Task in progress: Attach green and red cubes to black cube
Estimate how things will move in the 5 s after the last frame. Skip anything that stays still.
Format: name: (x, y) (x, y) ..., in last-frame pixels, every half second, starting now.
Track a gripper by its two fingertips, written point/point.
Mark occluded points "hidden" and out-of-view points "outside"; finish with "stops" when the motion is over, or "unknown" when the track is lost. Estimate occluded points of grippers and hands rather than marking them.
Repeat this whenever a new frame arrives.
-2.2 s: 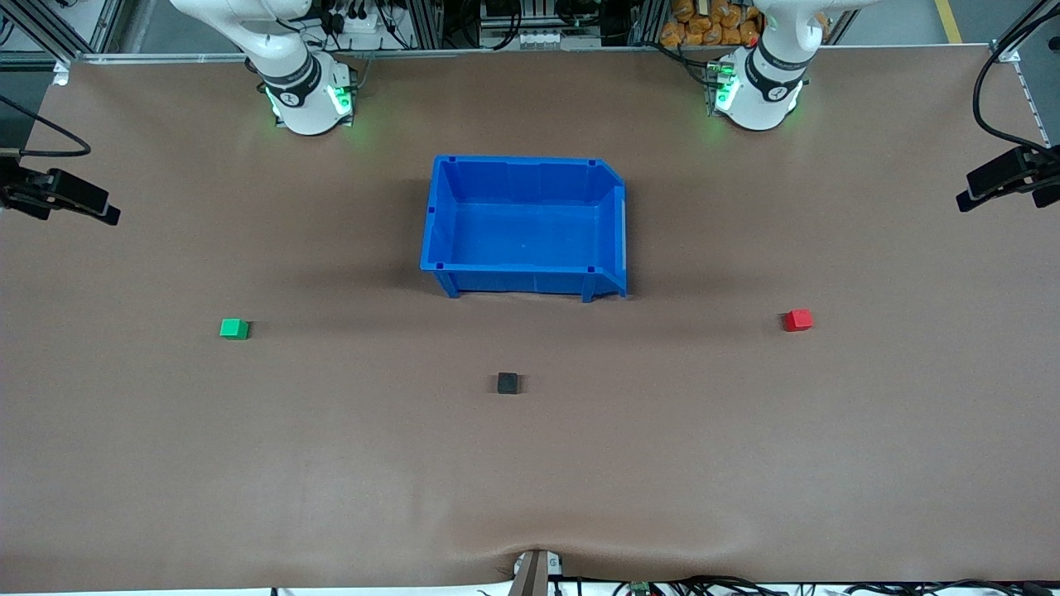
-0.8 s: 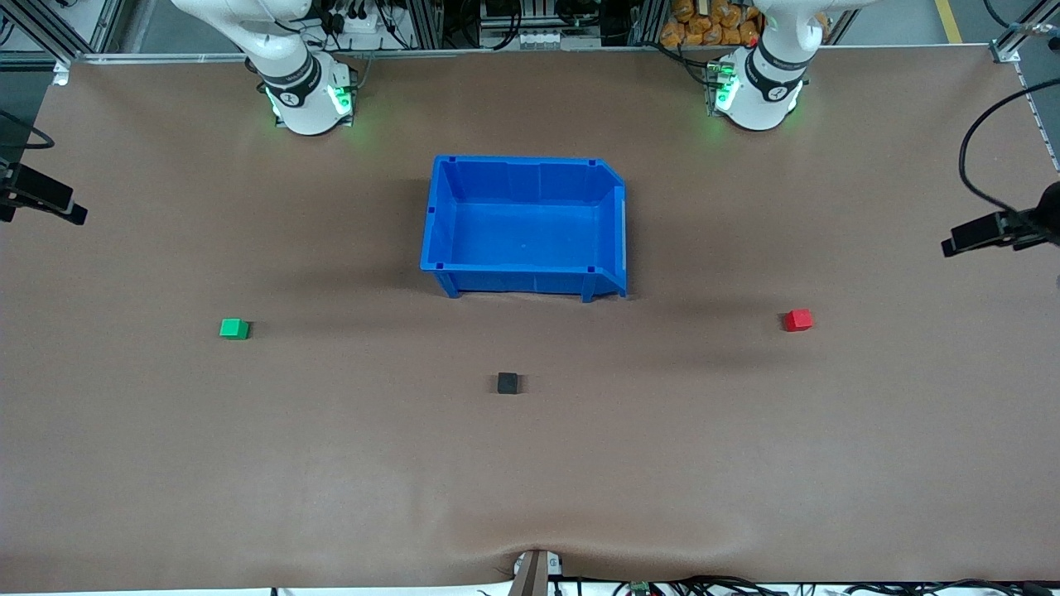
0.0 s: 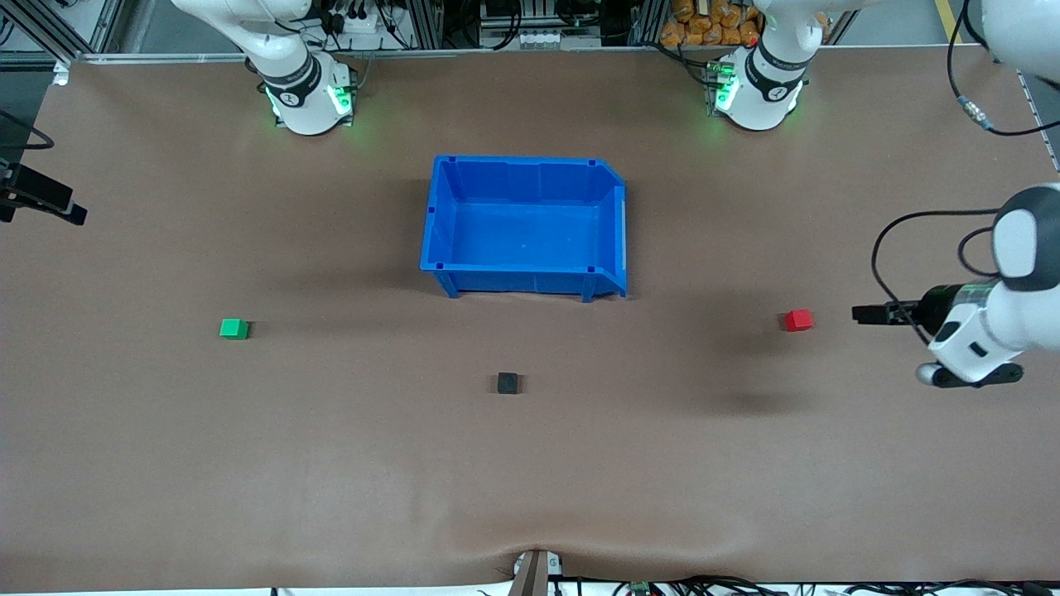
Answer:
red cube: (798, 320) (798, 320) (798, 320) (798, 320) (798, 320) (798, 320) (798, 323) (801, 338) (774, 355) (735, 379) (668, 407)
robot's left gripper: (857, 316)/(908, 312) (808, 338)/(854, 336) (788, 339)/(831, 337) (786, 334)/(821, 332) (787, 332)/(818, 330) (789, 330)/(811, 329) (791, 331)/(808, 330) (796, 351)/(813, 348) (771, 369)/(787, 360) (733, 390)/(746, 377) (672, 425)/(678, 408)
robot's right gripper: (15, 216)/(82, 218) (16, 216)/(83, 218) (15, 216)/(82, 218) (15, 216)/(82, 218) (16, 216)/(83, 218) (16, 215)/(83, 218) (17, 215)/(84, 218) (24, 220)/(90, 223) (29, 229)/(93, 232) (91, 286)/(146, 289) (154, 339)/(199, 344)

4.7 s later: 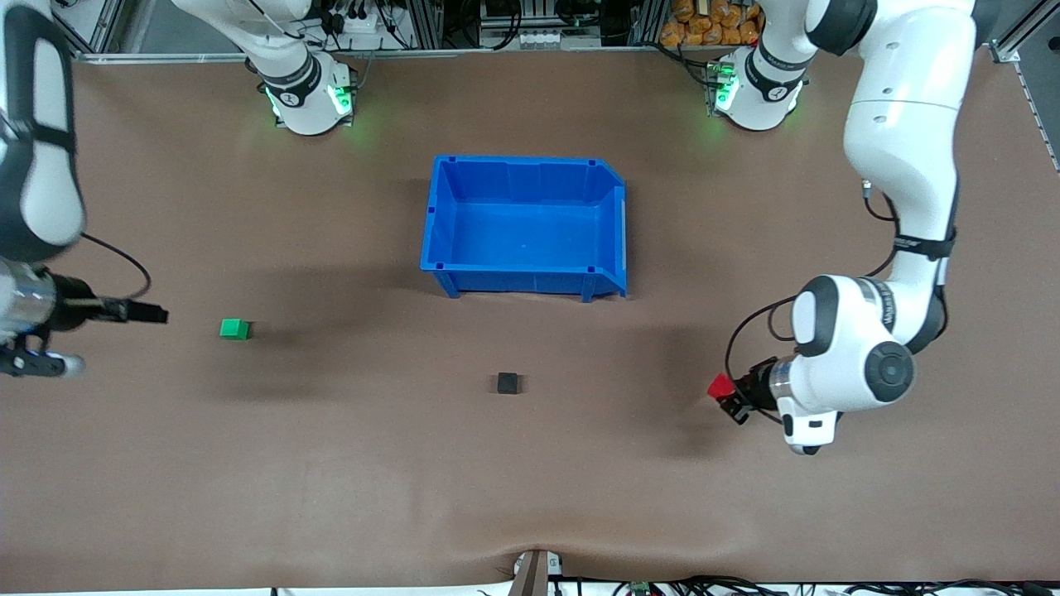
red cube: (722, 387) (642, 417) (593, 409) (560, 400) (549, 396) (540, 393) (533, 389) stops
green cube: (235, 329) (235, 329) (235, 329) (235, 329) (243, 354) (252, 380) (296, 407) (345, 426) (359, 430) (374, 429) hidden
robot's left gripper: (722, 403)/(733, 389) (649, 428)/(654, 411) (599, 420)/(601, 401) (564, 409)/(564, 390) (549, 404)/(548, 385) (541, 399)/(541, 380) (540, 398)/(539, 380) (536, 397)/(536, 379) (534, 395)/(534, 378) (534, 406)/(533, 368) (570, 417)/(573, 371)
robot's right gripper: (113, 314)/(164, 318) (167, 341)/(211, 346) (199, 335)/(240, 334) (212, 326)/(249, 326) (224, 329)/(241, 327) (207, 372)/(225, 360) (298, 414)/(311, 396) (341, 437)/(352, 419) (342, 441)/(351, 422) (389, 435)/(398, 416) (435, 418)/(443, 400)

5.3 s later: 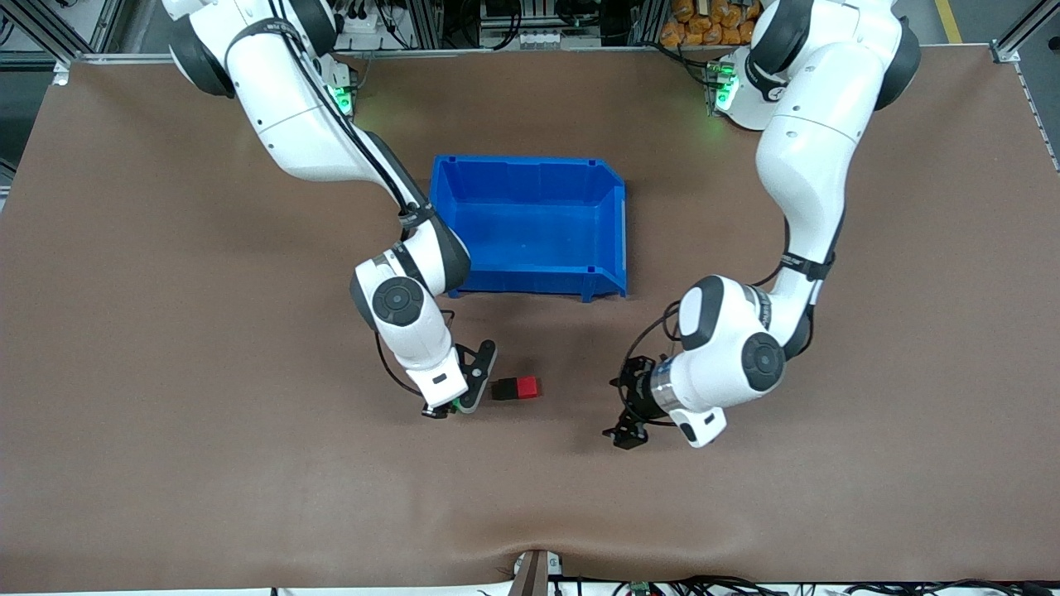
green cube: (459, 401) (471, 397) (483, 394) stops
robot's left gripper: (610, 431)/(616, 384) (653, 434)/(669, 390) (689, 438)/(715, 398) (761, 435)/(805, 409) (839, 407)/(898, 393) (866, 342)/(931, 329) (915, 277)/(980, 267) (945, 247)/(1013, 241) (946, 245)/(1015, 241) (945, 245)/(1014, 241) (925, 233)/(995, 231)
robot's right gripper: (451, 409)/(458, 392) (472, 400)/(478, 383) (474, 399)/(481, 383) (479, 399)/(488, 380) (472, 409)/(490, 370) (402, 425)/(433, 388) (276, 416)/(327, 384) (117, 378)/(179, 361) (80, 305)/(139, 303) (48, 261)/(106, 263) (52, 238)/(108, 245)

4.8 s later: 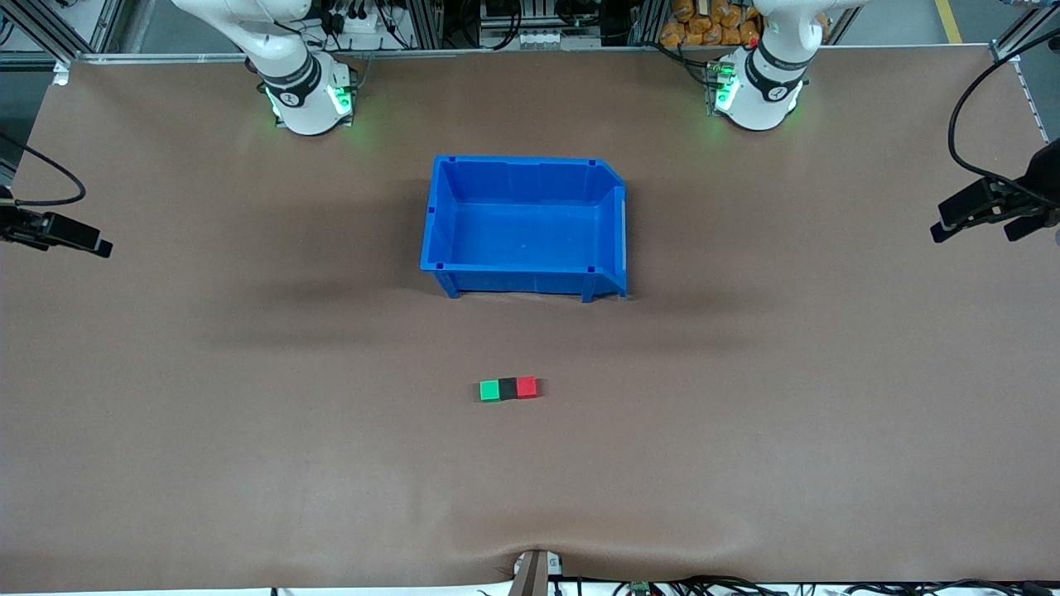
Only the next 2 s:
robot's left gripper: (938, 241)/(1007, 238) (921, 220)/(992, 219) (926, 210)/(998, 210) (938, 211)/(1009, 209) (939, 213)/(1010, 211)
robot's right gripper: (50, 244)/(107, 251) (51, 227)/(109, 234) (59, 221)/(118, 227) stops

